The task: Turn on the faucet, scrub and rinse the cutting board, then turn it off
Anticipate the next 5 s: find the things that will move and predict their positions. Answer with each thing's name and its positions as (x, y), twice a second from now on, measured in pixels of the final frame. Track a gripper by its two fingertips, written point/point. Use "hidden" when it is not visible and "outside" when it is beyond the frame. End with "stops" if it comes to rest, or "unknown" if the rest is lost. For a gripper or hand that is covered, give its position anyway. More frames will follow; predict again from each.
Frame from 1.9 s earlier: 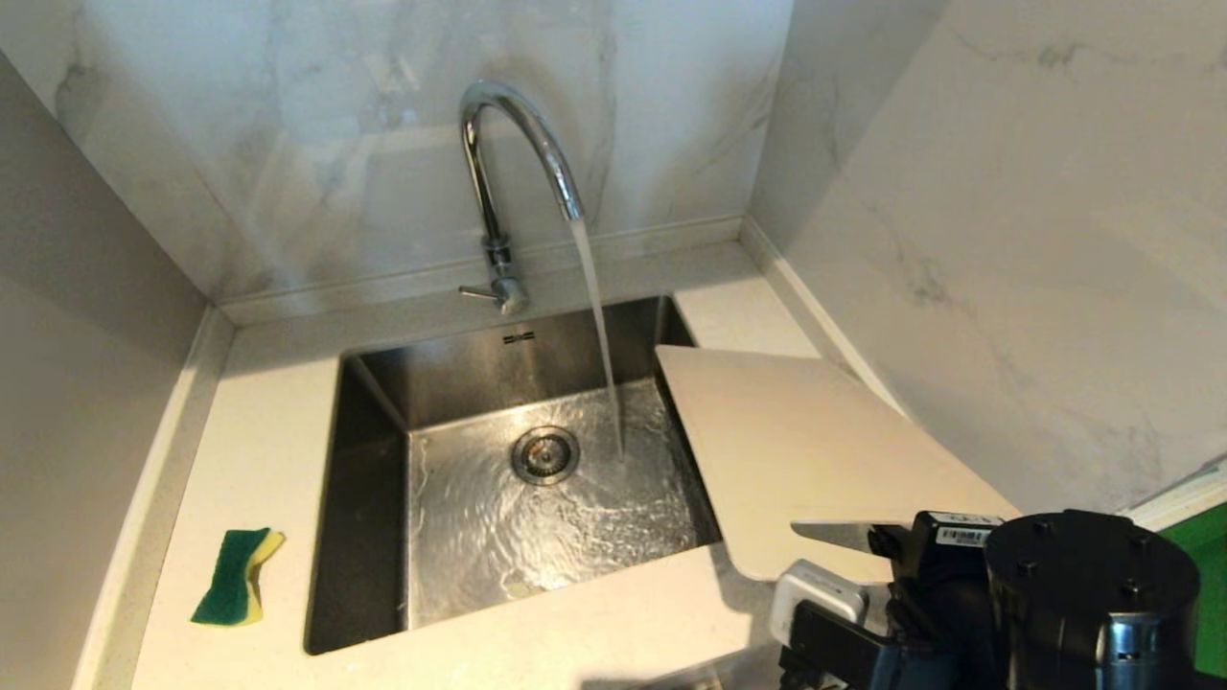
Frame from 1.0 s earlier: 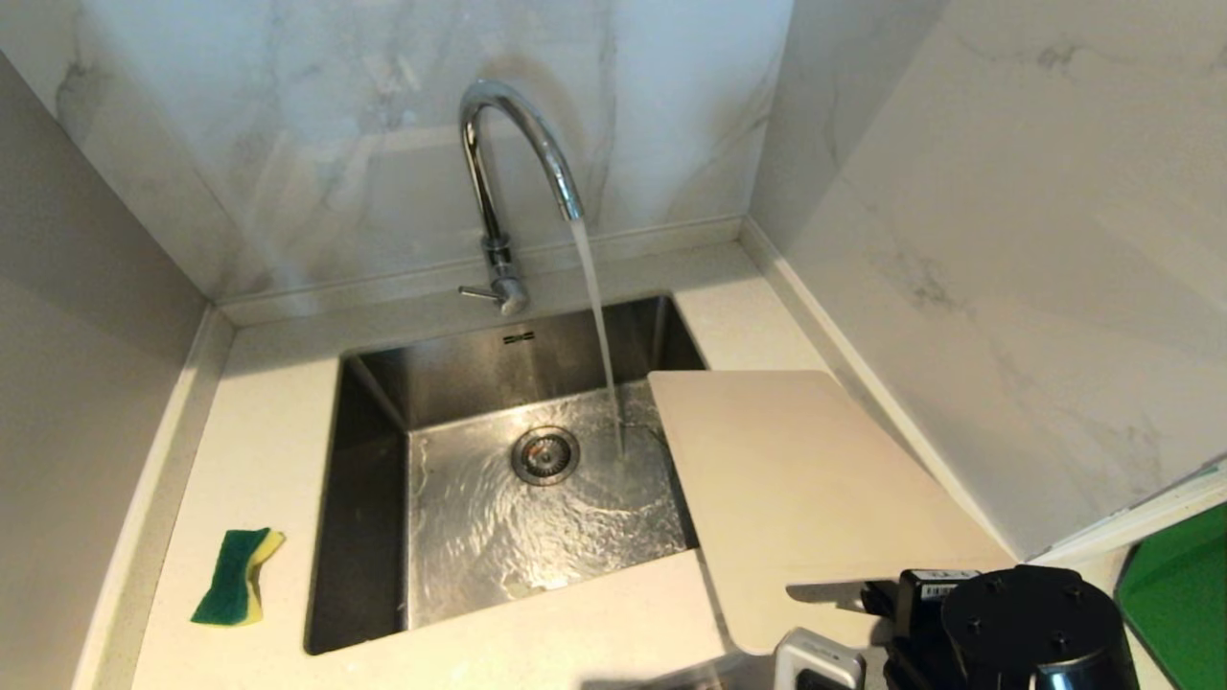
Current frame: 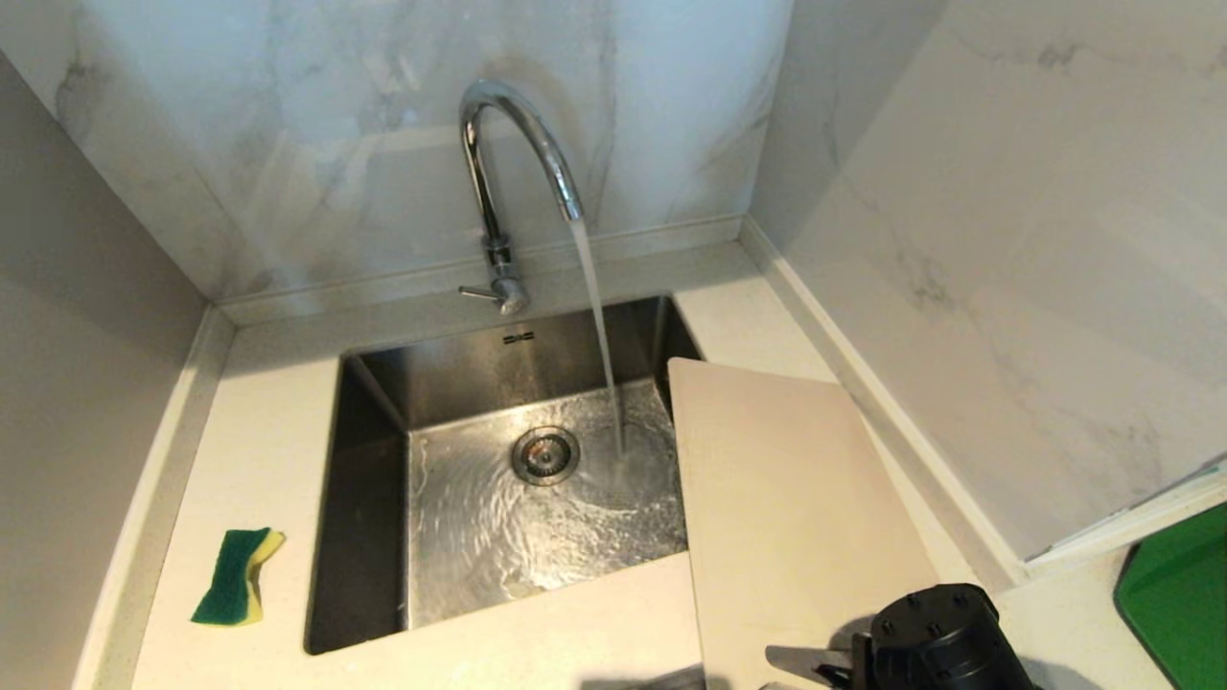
beige cutting board: (805, 550) (807, 566) (808, 574) (808, 580) (803, 577) (801, 576) (797, 569) (793, 563) stops
right gripper: (765, 650)/(771, 661) (761, 686)/(767, 688) outside outside outside outside outside (792, 671)/(798, 678) (786, 586)/(792, 595) (776, 428)/(781, 437) (766, 269)/(770, 280)

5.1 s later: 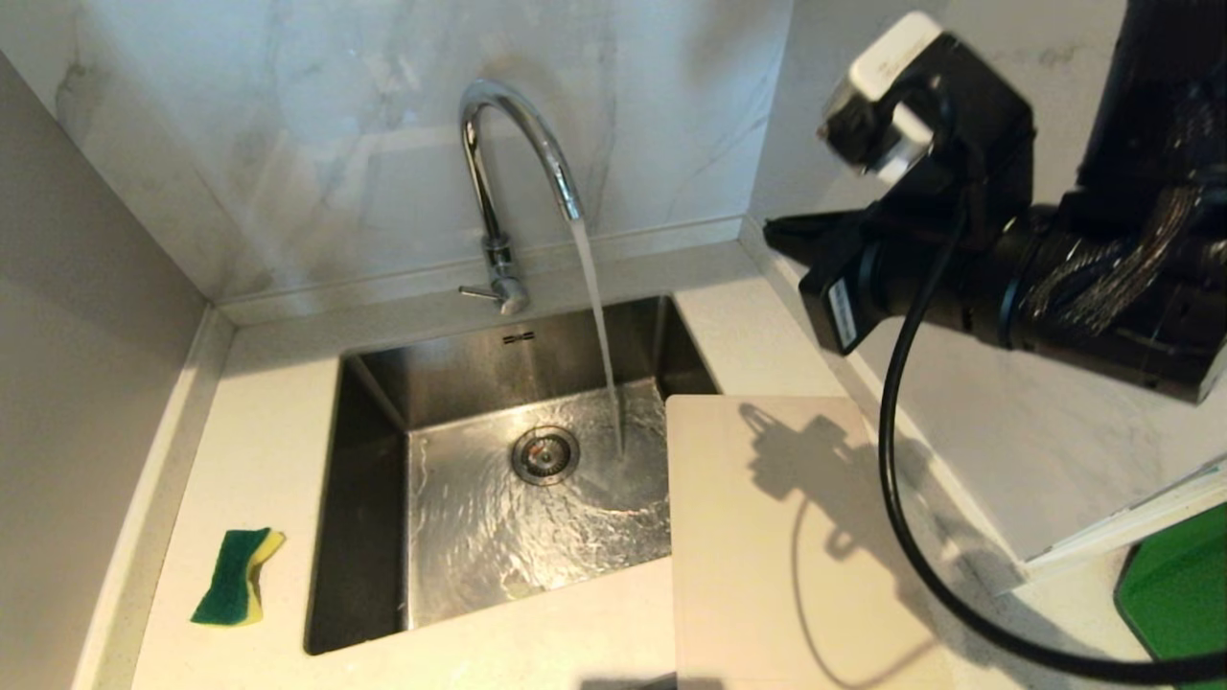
right gripper: (763, 226)/(767, 238) (920, 15)/(918, 34) outside outside outside outside outside outside outside outside outside

